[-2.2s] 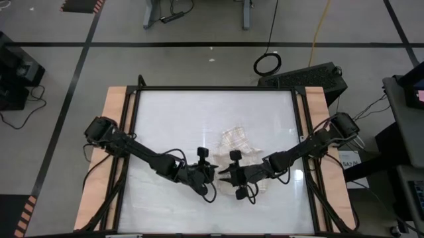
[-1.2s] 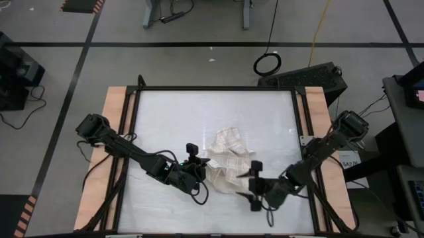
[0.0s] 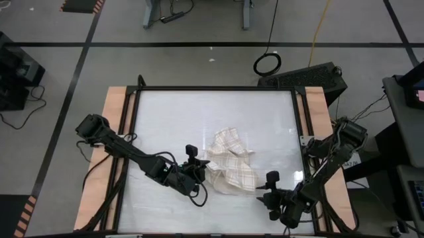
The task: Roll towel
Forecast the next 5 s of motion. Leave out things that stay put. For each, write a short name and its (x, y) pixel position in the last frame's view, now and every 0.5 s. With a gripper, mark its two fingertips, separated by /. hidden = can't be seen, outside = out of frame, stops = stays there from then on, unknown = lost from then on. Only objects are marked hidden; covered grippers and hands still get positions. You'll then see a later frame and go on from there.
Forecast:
beige plaid towel: (231, 163) (231, 163) (232, 164) (231, 155) (230, 147) (228, 128) (225, 107) (224, 118) (218, 143) (213, 113) (215, 103)
robot's left gripper: (210, 161)/(210, 162) (210, 161)/(210, 162) (211, 156)/(211, 157) (201, 135)/(201, 136) (204, 127)/(204, 128) (204, 85)/(204, 86) (198, 59)/(198, 59) (207, 105)/(207, 106) (198, 137)/(198, 138) (192, 73)/(193, 74) (194, 80)/(194, 81)
robot's right gripper: (257, 197)/(256, 189) (254, 190)/(254, 186) (264, 169)/(264, 169) (287, 125)/(287, 125) (281, 133)/(281, 133) (285, 92)/(285, 91) (269, 69)/(269, 68) (259, 98)/(259, 98) (257, 122)/(257, 122) (250, 72)/(250, 72) (247, 72)/(247, 72)

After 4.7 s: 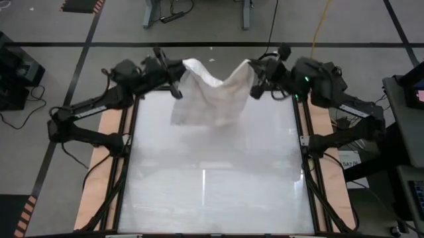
beige plaid towel: (212, 97) (216, 106) (213, 122) (210, 139) (207, 154) (205, 161) (204, 167) stops
robot's left gripper: (191, 59)/(192, 60) (195, 101)/(195, 102) (192, 136)/(192, 137) (187, 161)/(186, 161) (186, 179)/(186, 180) (185, 190)/(185, 190) (181, 199)/(181, 199) (176, 195)/(178, 204) (163, 208)/(164, 221) (176, 224)/(177, 232) (178, 236)/outside
robot's right gripper: (248, 59)/(248, 59) (250, 89)/(250, 89) (251, 123)/(251, 123) (254, 149)/(254, 148) (252, 164)/(252, 164) (242, 185)/(241, 182) (247, 196)/(243, 185) (234, 195)/(231, 185) (217, 206)/(214, 197) (207, 203)/(205, 194) (205, 201)/(205, 193)

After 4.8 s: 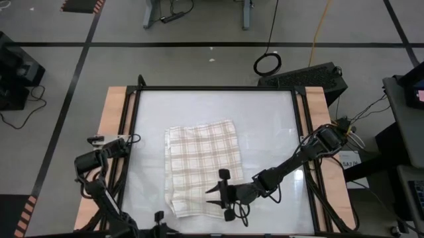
robot's left gripper: (179, 234)/outside (175, 214)/(174, 220) (177, 215)/(175, 220) (176, 221)/(173, 226) (176, 220)/(174, 224) (177, 223)/(175, 226) (177, 217)/(175, 221) (179, 215)/(179, 216) stops
robot's right gripper: (206, 201)/(205, 193) (204, 202)/(204, 194) (204, 203)/(203, 195) (195, 218)/(194, 210) (195, 218)/(194, 210) (195, 218)/(194, 210) (195, 218)/(194, 210) (195, 218)/(194, 210) (195, 218)/(194, 210) (215, 228)/(214, 219) (239, 227)/(238, 215)

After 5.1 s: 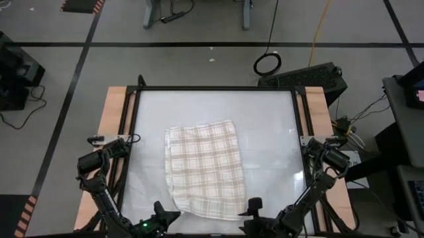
beige plaid towel: (205, 169) (205, 169) (204, 170) (202, 173) (201, 177) (199, 178) (199, 178) (200, 177) (203, 173) (205, 169) (207, 163)
robot's left gripper: (181, 213)/(181, 213) (181, 214)/(181, 214) (181, 213)/(181, 213) (170, 220)/(170, 220) (168, 224)/(168, 225) (166, 223)/(164, 235) (172, 196)/(172, 201) (170, 180)/(170, 180) (178, 170)/(178, 170) (189, 168)/(189, 168) (195, 146)/(195, 146)
robot's right gripper: (239, 227)/(239, 215) (236, 224)/(235, 216) (235, 215)/(235, 215) (241, 200)/(241, 200) (242, 205)/(242, 205) (240, 210)/(240, 210) (242, 220)/(241, 214) (215, 174)/(214, 171) (211, 158)/(211, 158) (220, 146)/(220, 146) (227, 131)/(227, 131)

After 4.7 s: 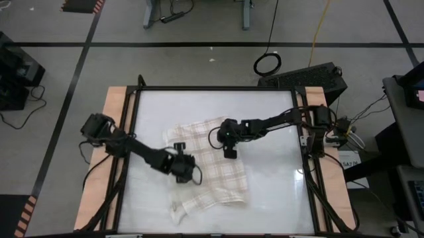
beige plaid towel: (206, 167) (208, 160) (210, 153) (211, 146) stops
robot's left gripper: (190, 160)/(190, 160) (194, 140)/(194, 140) (187, 174)/(186, 179) (191, 188)/(188, 193) (191, 188)/(188, 191) (193, 187)/(190, 189) (191, 189)/(191, 189) (190, 184)/(190, 184) (176, 182)/(176, 182) (179, 178)/(179, 178) (181, 164)/(181, 164)
robot's right gripper: (223, 142)/(223, 142) (229, 127)/(229, 127) (226, 135)/(226, 133) (221, 159)/(221, 156) (222, 163)/(222, 160) (222, 163)/(222, 160) (222, 163)/(222, 160) (223, 163)/(222, 160) (226, 169)/(226, 166) (222, 183)/(221, 180) (208, 194)/(208, 193)

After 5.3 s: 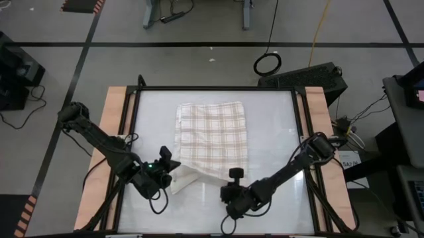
robot's left gripper: (181, 164)/(181, 164) (179, 162)/(179, 162) (179, 184)/(177, 190) (181, 187)/(178, 193) (180, 188)/(180, 189) (178, 176)/(178, 176) (178, 159)/(178, 160) (178, 163)/(178, 163) (174, 169)/(174, 169) (170, 179)/(170, 179) (175, 189)/(175, 189)
robot's right gripper: (223, 187)/(223, 187) (227, 184)/(227, 184) (226, 183)/(226, 183) (226, 182)/(226, 182) (225, 182)/(225, 182) (213, 193)/(214, 189) (207, 189)/(207, 188) (217, 185)/(217, 185) (224, 184)/(224, 184) (230, 184)/(230, 184) (230, 186)/(230, 186)

